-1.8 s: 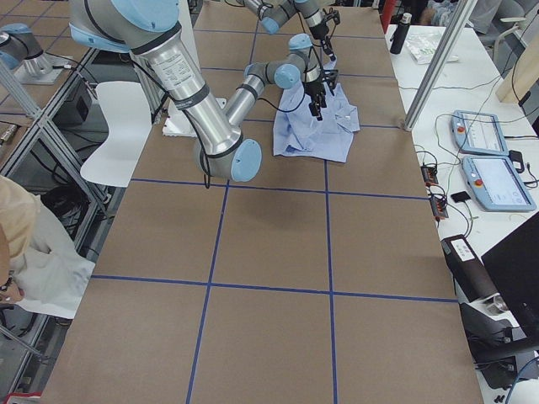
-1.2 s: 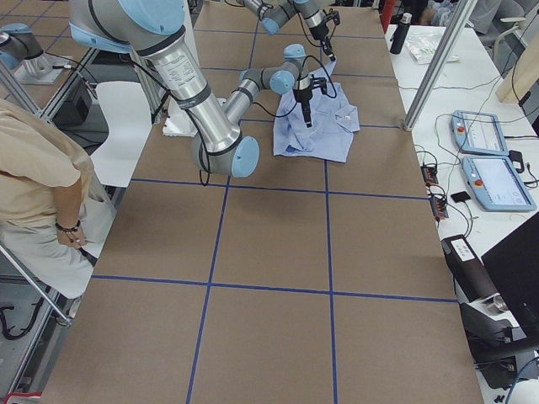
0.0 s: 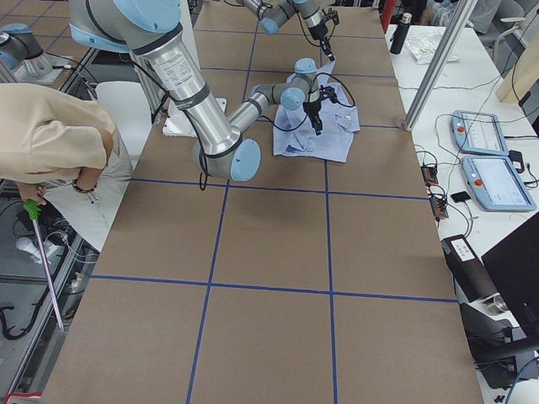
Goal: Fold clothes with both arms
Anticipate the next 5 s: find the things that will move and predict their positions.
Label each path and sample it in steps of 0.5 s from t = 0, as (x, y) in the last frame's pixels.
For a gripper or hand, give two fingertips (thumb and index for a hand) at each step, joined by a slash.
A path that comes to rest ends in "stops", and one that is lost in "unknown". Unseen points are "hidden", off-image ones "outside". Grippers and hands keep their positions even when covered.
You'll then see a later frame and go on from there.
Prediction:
green-handled reacher tool: (45, 265) (67, 258) (84, 249) (90, 237) (96, 225) (98, 224) (100, 225) stops
hand on the left: (39, 202)/(45, 203) outside outside outside (44, 91)/(42, 82) (39, 100)/(36, 92) (33, 112)/(30, 104) (29, 119)/(25, 111) (29, 119)/(24, 110) (30, 118)/(24, 110) (45, 134)/(39, 129)
hand on the right: (81, 190)/(86, 194) (76, 217)/(82, 223) (75, 229)/(82, 237) (83, 212)/(90, 221) (91, 196)/(98, 205) (94, 197)/(101, 205) (95, 200)/(102, 209) stops
robot's left gripper: (332, 61)/(332, 61) (332, 60)/(332, 61) (332, 60)/(332, 60) (331, 60)/(331, 60) (332, 65)/(332, 65) (338, 77)/(338, 77) (342, 81)/(342, 81) (345, 77)/(345, 81) (344, 65)/(340, 74) (320, 65)/(315, 72) (297, 75)/(293, 81)
robot's right gripper: (314, 127)/(318, 135) (311, 132)/(312, 135) (306, 128)/(306, 128) (319, 114)/(319, 114) (334, 122)/(334, 122) (340, 142)/(340, 142) (344, 147)/(344, 147) (345, 147)/(346, 152) (341, 132)/(345, 148) (335, 128)/(338, 144) (334, 128)/(337, 144)

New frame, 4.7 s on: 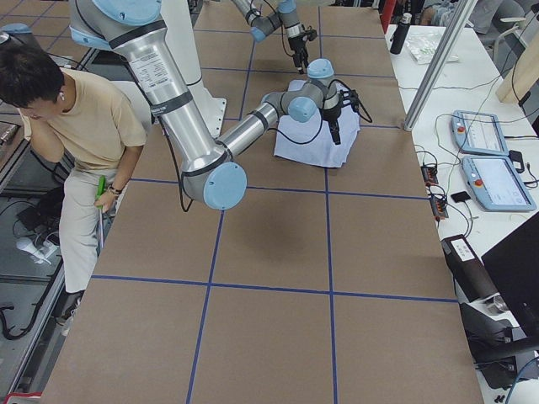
light blue shirt: (317, 125) (317, 125) (317, 125) (316, 124) (319, 120) (328, 112) (337, 104) (343, 99) stops
green-handled reacher tool: (101, 226) (97, 232) (93, 238) (92, 245) (89, 257) (80, 273) (70, 288) (62, 301) (58, 306) (54, 312) (49, 315)
hand on the left: (30, 118)/(24, 109) (57, 146)/(50, 144) (83, 174)/(77, 178) (97, 190)/(91, 198) (97, 194)/(90, 202) (94, 200)/(87, 208) (91, 206)/(84, 213) (87, 213)/(79, 219) (80, 221)/(72, 226) (72, 229)/(64, 232) (65, 235)/(60, 236)
hand on the right: (95, 204)/(103, 211) (92, 205)/(98, 213) (88, 206)/(94, 215) (88, 204)/(94, 215) (89, 202)/(95, 216) (87, 204)/(94, 218) (85, 206)/(93, 219) (85, 207)/(91, 220) (86, 203)/(90, 218) (88, 200)/(89, 216) (89, 198)/(88, 215)
robot's left gripper: (308, 69)/(303, 75) (294, 79)/(291, 84) (294, 83)/(291, 87) (294, 87)/(294, 89) (301, 80)/(301, 80) (343, 66)/(343, 66) (379, 69)/(379, 69) (374, 59)/(372, 65) (358, 47)/(353, 55) (353, 45)/(348, 53) (352, 45)/(348, 54)
robot's right gripper: (335, 128)/(338, 144) (334, 127)/(337, 144) (334, 127)/(337, 143) (334, 127)/(337, 143) (333, 127)/(336, 143) (333, 127)/(336, 143) (332, 126)/(334, 142) (325, 113)/(324, 129) (309, 98)/(301, 112) (307, 99)/(297, 111) (304, 104)/(298, 112)

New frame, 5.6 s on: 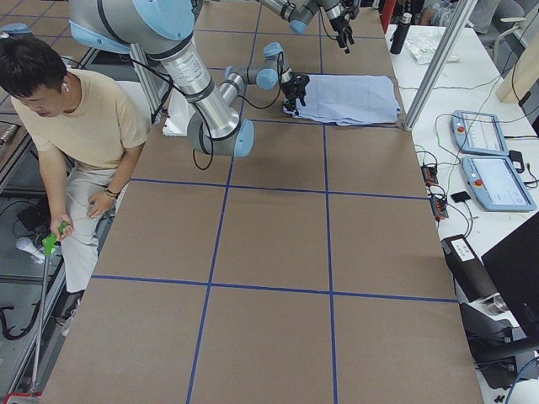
light blue shirt: (343, 99) (343, 99) (343, 99) (343, 99) (343, 99) (334, 104) (324, 109) (318, 113) stops
green-handled reacher tool: (42, 313) (38, 312) (35, 312) (33, 311) (33, 310) (33, 310) (33, 310) (35, 309) (40, 308) (46, 306) (50, 305)
hand on the left: (58, 237)/(66, 231) (61, 231)/(68, 226) (65, 225)/(71, 221) (67, 222)/(73, 218) (67, 221)/(73, 217) (67, 221)/(73, 217) (67, 221)/(73, 217) (67, 220)/(72, 218) (69, 220)/(70, 219) (72, 219)/(67, 220) (73, 219)/(66, 221)
hand on the right: (90, 200)/(88, 216) (80, 178)/(75, 190) (69, 155)/(61, 164) (65, 136)/(51, 143) (67, 120)/(46, 126) (67, 121)/(45, 125) (66, 125)/(44, 127) (69, 136)/(50, 137) (78, 159)/(66, 162) (86, 182)/(83, 187) (93, 199)/(95, 205)
robot's left gripper: (352, 45)/(348, 54) (352, 45)/(348, 54) (352, 45)/(348, 54) (352, 45)/(347, 54) (352, 46)/(347, 54) (352, 46)/(347, 54) (351, 47)/(346, 56) (318, 64)/(316, 69) (278, 76)/(281, 78) (268, 85)/(272, 86) (260, 90)/(264, 92)
robot's right gripper: (304, 107)/(297, 115) (299, 109)/(293, 116) (298, 110)/(292, 117) (297, 111)/(292, 117) (294, 114)/(294, 114) (292, 119)/(292, 119) (272, 125)/(272, 125) (265, 124)/(265, 124) stops

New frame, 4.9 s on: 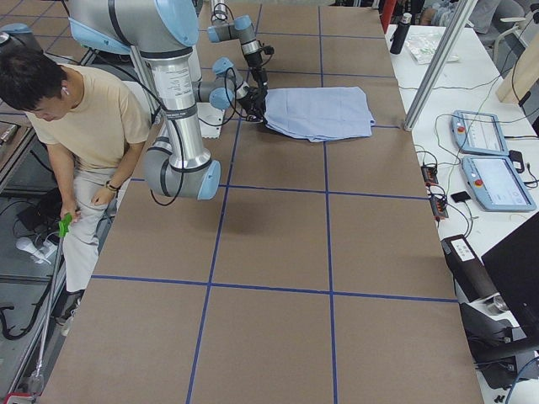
light blue shirt: (318, 113) (318, 113) (318, 113) (314, 113) (308, 115) (301, 116) (295, 116) (302, 116) (311, 116) (315, 117) (316, 118)
hand on the left: (73, 219)/(66, 221) (74, 219)/(66, 221) (74, 218)/(66, 221) (81, 221)/(74, 225) (94, 227)/(89, 233) (108, 233)/(104, 242) (108, 243)/(103, 251) (107, 244)/(103, 252) (107, 244)/(103, 252) (108, 241)/(104, 249) (110, 238)/(106, 246)
robot's left gripper: (262, 89)/(266, 90) (259, 92)/(263, 93) (259, 92)/(262, 94) (259, 94)/(262, 95) (261, 95)/(261, 95) (258, 84)/(258, 84) (253, 69)/(253, 69) (294, 78)/(294, 78) (325, 75)/(325, 75) (336, 88)/(336, 88) (343, 92)/(343, 92)
robot's right gripper: (266, 123)/(266, 123) (266, 123)/(266, 123) (266, 122)/(266, 123) (266, 122)/(266, 122) (266, 121)/(265, 121) (248, 111)/(248, 111) (249, 103)/(248, 103) (281, 106)/(281, 106) (309, 109)/(309, 110) (327, 119)/(327, 119) (333, 122)/(332, 124)

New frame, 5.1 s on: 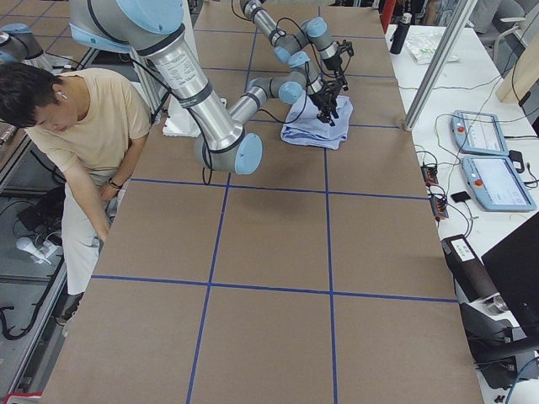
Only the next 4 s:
robot's left gripper: (345, 87)/(346, 91) (340, 58)/(337, 66) (334, 25)/(327, 34) outside/(316, 7) outside outside stops
robot's right gripper: (336, 119)/(333, 126) (342, 116)/(338, 132) (328, 147)/(330, 166) (297, 218)/(303, 244) (273, 252)/(275, 281) stops

